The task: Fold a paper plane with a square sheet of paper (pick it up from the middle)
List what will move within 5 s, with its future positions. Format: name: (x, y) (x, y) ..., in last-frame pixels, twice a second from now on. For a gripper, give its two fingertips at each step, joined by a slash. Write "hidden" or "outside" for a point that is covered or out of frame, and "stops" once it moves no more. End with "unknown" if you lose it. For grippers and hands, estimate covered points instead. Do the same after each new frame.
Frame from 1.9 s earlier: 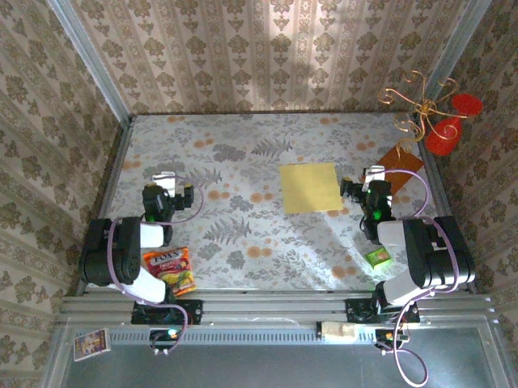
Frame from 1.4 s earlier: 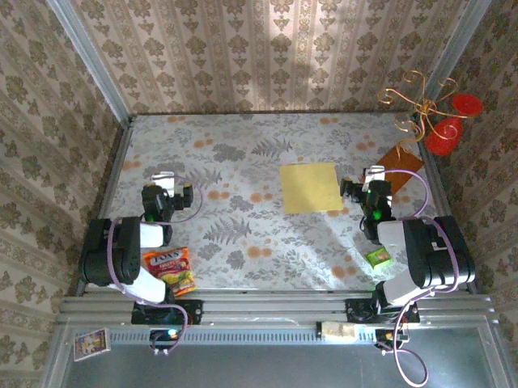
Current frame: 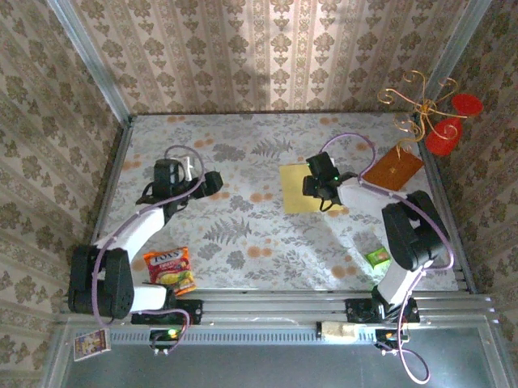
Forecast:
yellow paper sheet: (311, 188) (310, 188) (288, 195) (274, 200) (274, 200) (269, 205) (265, 209) (265, 209) (265, 209) (265, 208) (256, 205)
robot's left gripper: (197, 185)/(220, 179) (211, 188)/(234, 183) (214, 191)/(236, 184) (221, 192)/(242, 184) (231, 195)/(253, 188) (235, 198)/(260, 196) (258, 201)/(282, 209) (258, 202)/(278, 211) (257, 203)/(277, 212) (258, 204)/(277, 212) (259, 205)/(268, 207)
robot's right gripper: (311, 185)/(326, 186) (311, 193)/(327, 195) (287, 198)/(301, 205) (284, 185)/(295, 190) (288, 186)/(299, 191) (282, 194)/(294, 202) (306, 190)/(326, 202) (314, 191)/(335, 202) stops

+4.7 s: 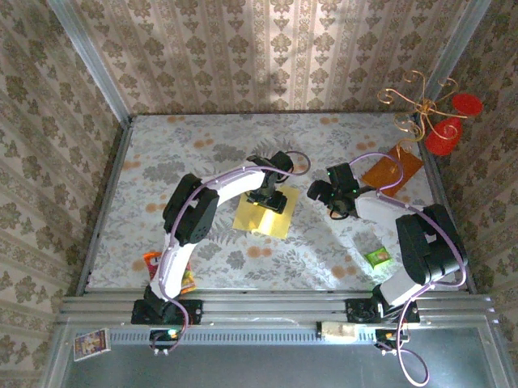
yellow paper sheet: (265, 208) (250, 204) (269, 182) (274, 199) (268, 205) (266, 207) (265, 209) stops
robot's left gripper: (259, 204)/(276, 210) (250, 201)/(256, 202) (263, 180)/(266, 178) (270, 198)/(274, 197) (260, 205)/(264, 204) (258, 207)/(263, 207) (248, 206)/(264, 204) (249, 213)/(262, 212) (250, 214)/(258, 213) stops
robot's right gripper: (316, 192)/(336, 203) (316, 191)/(336, 203) (316, 188)/(336, 200) (312, 187)/(328, 197) (284, 198)/(287, 199) (275, 204)/(277, 204) (276, 205)/(277, 205) (275, 204)/(277, 205) (285, 189)/(288, 191) (300, 190)/(303, 192) (300, 190)/(303, 192)

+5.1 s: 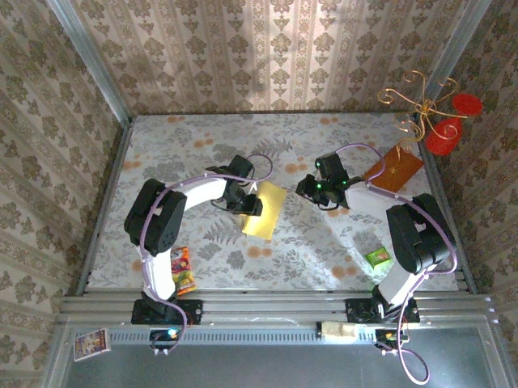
robot's left gripper: (250, 214)/(259, 215) (250, 214)/(259, 215) (250, 214)/(259, 215) (250, 214)/(259, 215) (250, 214)/(259, 215) (247, 212)/(259, 213) (260, 199)/(263, 198) (263, 209)/(263, 209) (240, 209)/(240, 209) (268, 203)/(268, 203) (242, 199)/(242, 199)
robot's right gripper: (299, 190)/(303, 192) (299, 191)/(302, 192) (290, 195)/(293, 196) (276, 211)/(277, 211) (275, 213)/(277, 214) stops

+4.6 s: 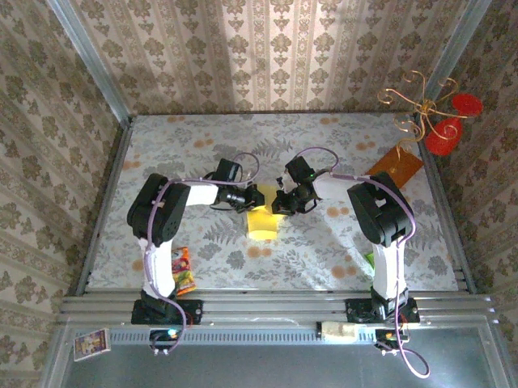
robot's left gripper: (266, 204)/(266, 204) (242, 198)/(242, 198) (261, 195)/(261, 195) (239, 189)/(239, 189) (261, 185)/(261, 185) (246, 181)/(246, 181) (266, 208)/(266, 208) (261, 215)/(261, 215) (244, 220)/(245, 220) (257, 211)/(257, 211) (240, 214)/(241, 214)

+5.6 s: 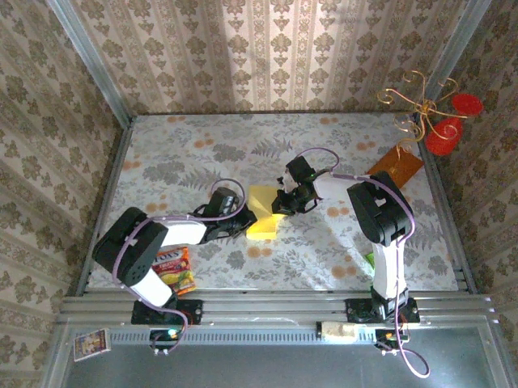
robot's left gripper: (256, 220)/(256, 220) (243, 229)/(243, 229) (253, 230)/(253, 230) (237, 236)/(237, 236) (235, 210)/(242, 206) (253, 201)/(258, 198) (253, 203)/(257, 200) stops
robot's right gripper: (276, 217)/(277, 217) (276, 217)/(277, 217) (276, 217)/(277, 217) (276, 216)/(277, 216) (274, 212)/(282, 212) (287, 212)/(297, 216) (281, 224)/(290, 228) (274, 231)/(280, 234) (274, 231)/(277, 233) (271, 225)/(271, 226) (257, 216)/(258, 216)

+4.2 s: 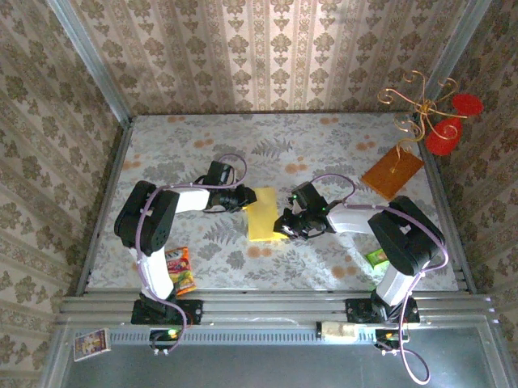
robot's left gripper: (252, 203)/(256, 201) (253, 203)/(256, 201) (253, 203)/(254, 203) (253, 203)/(254, 203) (253, 203)/(254, 203) (253, 203)/(254, 203) (253, 203)/(254, 203) (253, 203)/(254, 203) (253, 203)/(254, 203) (232, 198)/(234, 197) (242, 205)/(242, 204)
robot's right gripper: (275, 231)/(277, 232) (262, 219)/(263, 219) (255, 214)/(256, 214) (258, 217)/(258, 218) stops

